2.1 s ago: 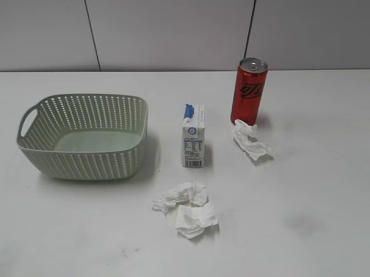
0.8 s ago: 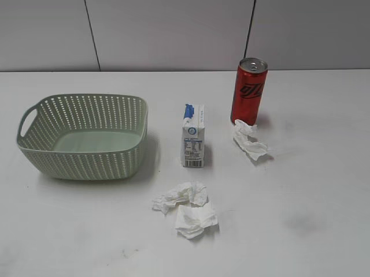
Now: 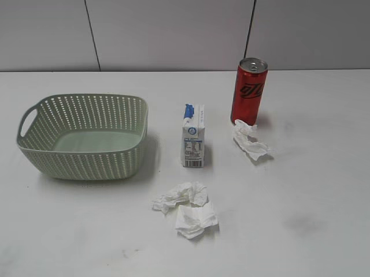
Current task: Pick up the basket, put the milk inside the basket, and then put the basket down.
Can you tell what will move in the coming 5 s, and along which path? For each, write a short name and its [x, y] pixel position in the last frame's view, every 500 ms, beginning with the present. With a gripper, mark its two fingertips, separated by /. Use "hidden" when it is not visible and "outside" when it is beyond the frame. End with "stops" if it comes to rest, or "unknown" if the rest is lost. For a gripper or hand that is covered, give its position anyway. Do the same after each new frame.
green plastic basket: [83, 136] [83, 136] [83, 136] [83, 136] [79, 131] [73, 121] [66, 111] [61, 105] [56, 104] stops
robot's left gripper: outside outside outside outside/[25, 108] [17, 131]/[48, 133] [32, 140]/[50, 141] [42, 132]/[42, 132] outside outside outside outside
robot's right gripper: outside outside outside outside outside outside outside outside outside [367, 62]/outside [339, 78]/outside

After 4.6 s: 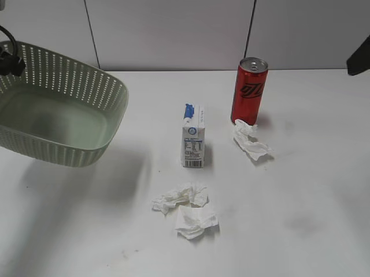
green plastic basket: [55, 104] [54, 106] [52, 107] [51, 109] [51, 108] [53, 107] [59, 104] [86, 98] [106, 102] [112, 105] [110, 107]
white and blue milk carton: [193, 136] [193, 136] [193, 136] [193, 136] [193, 136] [195, 128] [200, 93] [169, 37] [127, 56] [113, 94] [97, 108]
robot's left gripper: outside outside outside outside outside outside outside [36, 96]/[36, 96] [67, 105]/[67, 105] [71, 107]/[71, 107] [69, 109]/[69, 109]
robot's right gripper: [360, 65]/outside [334, 77]/outside [214, 91]/[250, 97] [175, 114]/[209, 116] [176, 134]/[207, 136] [182, 140]/[200, 141] [186, 103]/[204, 103] [161, 23]/[183, 28] [104, 54]/[124, 61] [100, 77]/[125, 83] [105, 46]/[141, 49]

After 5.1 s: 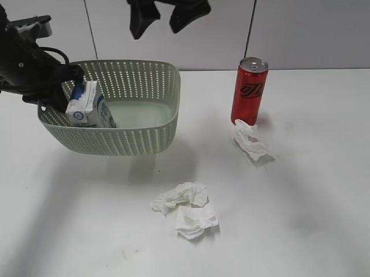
green plastic basket: [110, 107] [106, 110] [105, 111] [104, 113] [103, 114] [103, 114] [116, 122] [118, 125] stops
white and blue milk carton: [92, 110] [88, 111] [86, 112] [85, 114] [84, 115] [85, 115] [99, 124] [102, 123] stops
robot's left gripper: [69, 110]/[69, 110] [65, 112]/[65, 112] [63, 113]/[63, 113] [62, 114]/[62, 114] [62, 115]/[62, 115] [62, 115]/[62, 115] [75, 127]/[75, 127] [73, 123]/[85, 121] [40, 96]/[77, 90] outside outside
robot's right gripper: [127, 38]/[162, 37] [209, 6]/[242, 3] [361, 29]/outside outside outside outside stops

